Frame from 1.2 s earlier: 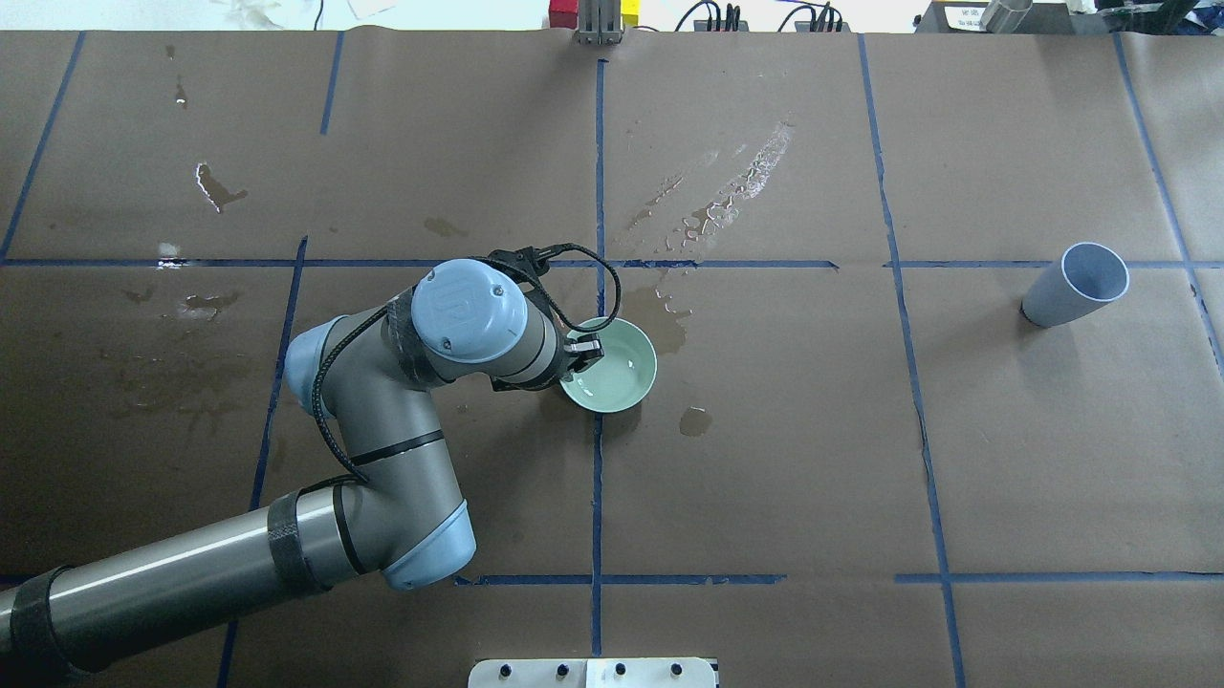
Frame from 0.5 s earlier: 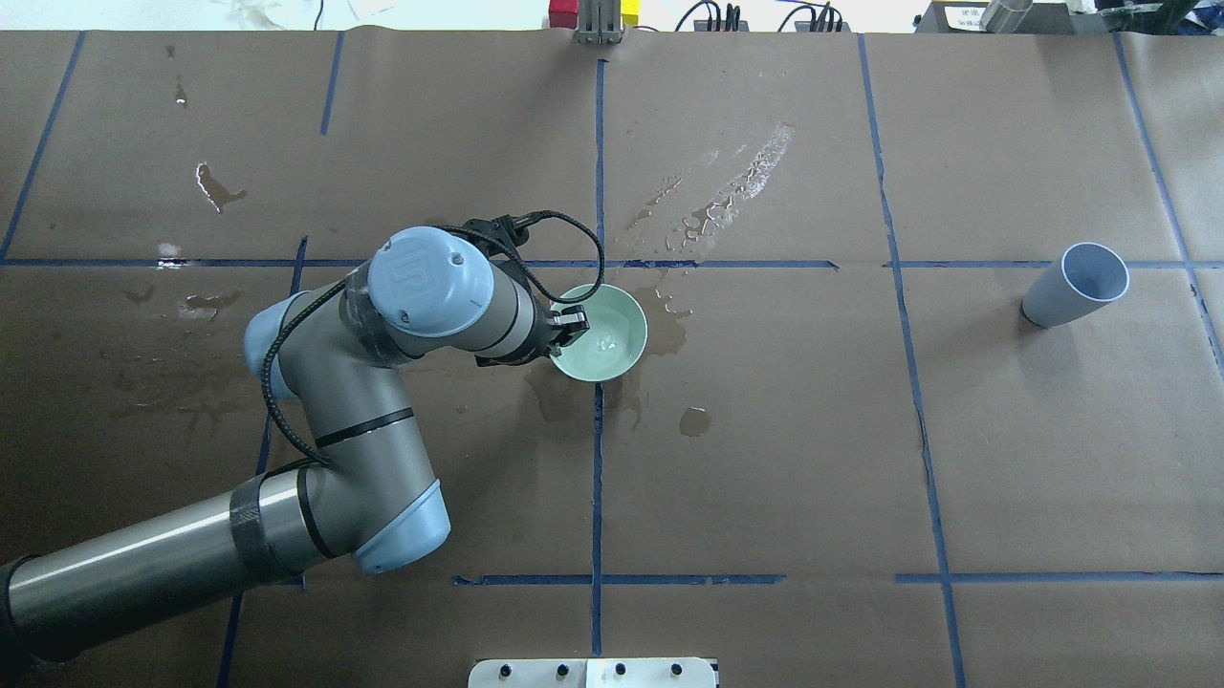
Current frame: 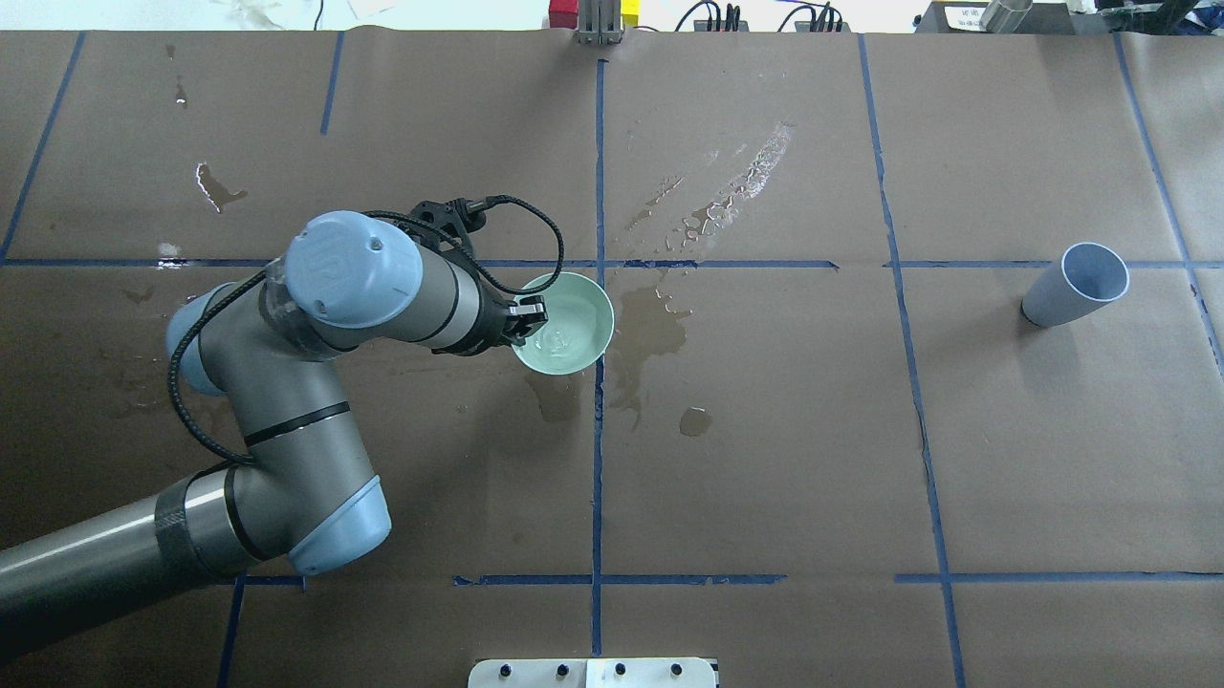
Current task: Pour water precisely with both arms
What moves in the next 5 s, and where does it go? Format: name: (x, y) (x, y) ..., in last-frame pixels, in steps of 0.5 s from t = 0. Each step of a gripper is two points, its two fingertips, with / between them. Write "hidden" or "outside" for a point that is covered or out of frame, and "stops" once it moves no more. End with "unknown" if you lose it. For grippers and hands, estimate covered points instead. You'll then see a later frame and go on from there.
pale green bowl: (562, 323) (321, 308) (165, 319) (127, 334) (111, 342) stops
robot's left gripper: (467, 331)/(469, 330) (289, 316)/(291, 316) (139, 322)/(140, 322) (92, 340)/(94, 340) (85, 345)/(88, 345) (65, 342)/(99, 341) (20, 321)/(74, 324) outside outside outside outside

